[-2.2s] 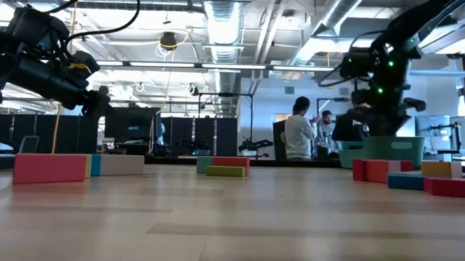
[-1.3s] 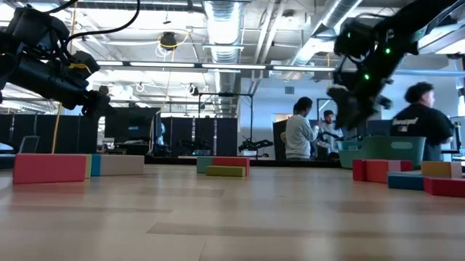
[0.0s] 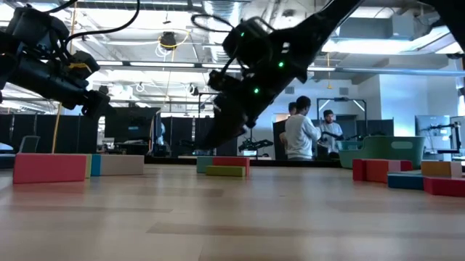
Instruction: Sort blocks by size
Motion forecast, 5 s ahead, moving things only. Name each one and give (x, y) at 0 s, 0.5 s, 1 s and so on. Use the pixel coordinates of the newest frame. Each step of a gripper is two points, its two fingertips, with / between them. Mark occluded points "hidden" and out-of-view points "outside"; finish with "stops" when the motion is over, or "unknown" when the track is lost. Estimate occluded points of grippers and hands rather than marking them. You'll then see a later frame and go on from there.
light teal block: (206, 165) (206, 165) (201, 165) (190, 164) (176, 162) (176, 162) (176, 162) (176, 162) (176, 162) (177, 162) (190, 162)
coral red block: (231, 166) (231, 166) (240, 166) (245, 166) (251, 167) stops
robot's right gripper: (202, 148)/(210, 147) (202, 157)/(209, 156) (204, 168)/(209, 166) (205, 167)/(208, 166) (188, 150)/(194, 150) (176, 123)/(188, 127) (160, 134)/(174, 138) (166, 145)/(184, 145) (170, 152)/(189, 153) (172, 157)/(191, 159) (181, 168)/(198, 168)

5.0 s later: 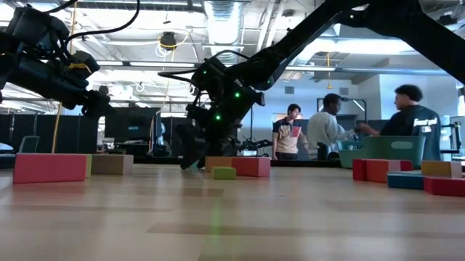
robot's left gripper: (103, 104)/(115, 112) (103, 104)/(115, 112) (103, 104)/(115, 112) (103, 104)/(115, 112) (103, 104)/(115, 112) (103, 104)/(115, 112) (103, 104)/(115, 112) (103, 104)/(115, 112) (104, 105)/(117, 110) (129, 85)/(137, 81) (138, 60)/(140, 52)
robot's right gripper: (181, 168)/(198, 168) (186, 172)/(202, 171) (175, 157)/(193, 160) (173, 141)/(192, 147) (171, 126)/(186, 132) (196, 133)/(206, 136) (206, 140)/(215, 143) (219, 145)/(225, 148) (239, 147)/(240, 148) (248, 128)/(248, 129) (266, 61)/(268, 66)

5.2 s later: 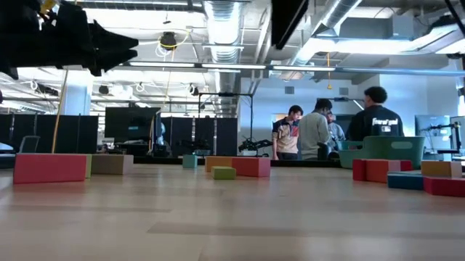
light teal block: (190, 162) (190, 162) (190, 162) (192, 162) (196, 162) (197, 162) (198, 162) (199, 163) (213, 163) (230, 164) (230, 164)
robot's left gripper: (138, 51)/(138, 42) (165, 51)/(166, 43) (187, 122)/(193, 119) (190, 156)/(200, 154) (204, 155)/(214, 150) (207, 151)/(216, 146) (186, 156)/(194, 151) (193, 161)/(202, 154) (224, 164)/(233, 154) (236, 156)/(243, 145) (192, 152)/(199, 147)
robot's right gripper: (281, 45)/(283, 49) (305, 17)/(309, 21) (326, 47)/(332, 48) (336, 77)/(342, 78) (327, 72)/(331, 75) (317, 64)/(322, 70) (291, 70)/(298, 73) (260, 91)/(269, 93) (254, 92)/(264, 94) (258, 97)/(267, 98) (246, 114)/(251, 111)

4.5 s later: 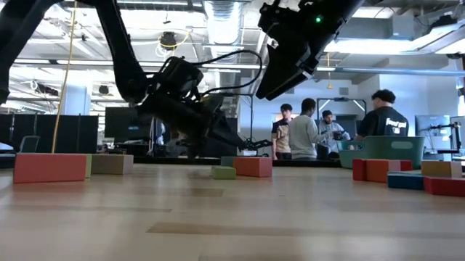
light teal block: (230, 164) (230, 164) (229, 164) (228, 164) (227, 164) (274, 145) (320, 127) (361, 114) (378, 127) (389, 135) hidden
robot's left gripper: (236, 156)/(243, 145) (192, 152)/(199, 147) (161, 146)/(166, 139) (159, 149)/(163, 143) (161, 148)/(164, 142) (160, 150)/(163, 143) (162, 148)/(164, 141) stops
robot's right gripper: (258, 97)/(267, 98) (246, 114)/(251, 111) (228, 148)/(232, 141) (222, 165)/(226, 159) (225, 170)/(227, 166) (233, 146)/(235, 142) (298, 107)/(300, 104) (358, 120)/(366, 116) (381, 136)/(391, 131) (380, 141)/(392, 134) (358, 131)/(372, 126)

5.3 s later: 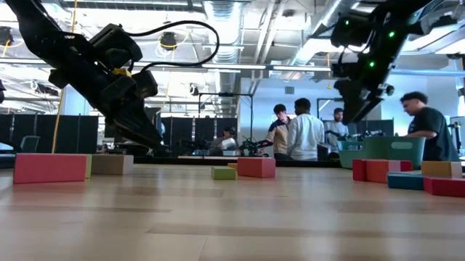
yellow-orange block: (441, 170) (441, 170) (441, 170) (439, 170) (437, 170) (437, 170) (439, 170) (434, 155) (410, 120) (374, 115) (358, 119)
robot's left gripper: (163, 148)/(162, 140) (162, 147)/(159, 138) (176, 127)/(172, 116) stops
robot's right gripper: (342, 124)/(352, 122) (358, 100)/(353, 108) (440, 128)/(419, 134) outside/(434, 166) (450, 145)/(423, 137) (452, 165)/(415, 150) (450, 187)/(417, 172) (442, 168)/(421, 160) (400, 124)/(386, 119) (357, 114)/(356, 107) (345, 121)/(350, 115)

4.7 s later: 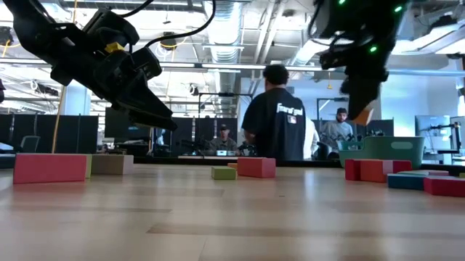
yellow-orange block: (361, 116) (357, 120) (364, 125) (369, 129) (374, 138) hidden hidden hidden hidden hidden hidden
robot's left gripper: (177, 126)/(172, 116) (177, 126)/(172, 116) (174, 131)/(168, 121) (173, 133)/(167, 123) (172, 134)/(167, 124) (172, 133)/(167, 124) (172, 133)/(167, 124) (172, 133)/(167, 124) (172, 133)/(167, 124) (173, 132)/(169, 122) (181, 121)/(177, 111)
robot's right gripper: (350, 117)/(352, 111) (348, 124)/(353, 117) (358, 127)/(365, 122) (359, 132)/(367, 127) (364, 142)/(372, 137) (373, 149)/(381, 144) (366, 150)/(379, 144) (360, 149)/(373, 142) (345, 126)/(358, 121) (340, 98)/(345, 101) (376, 83)/(375, 94)

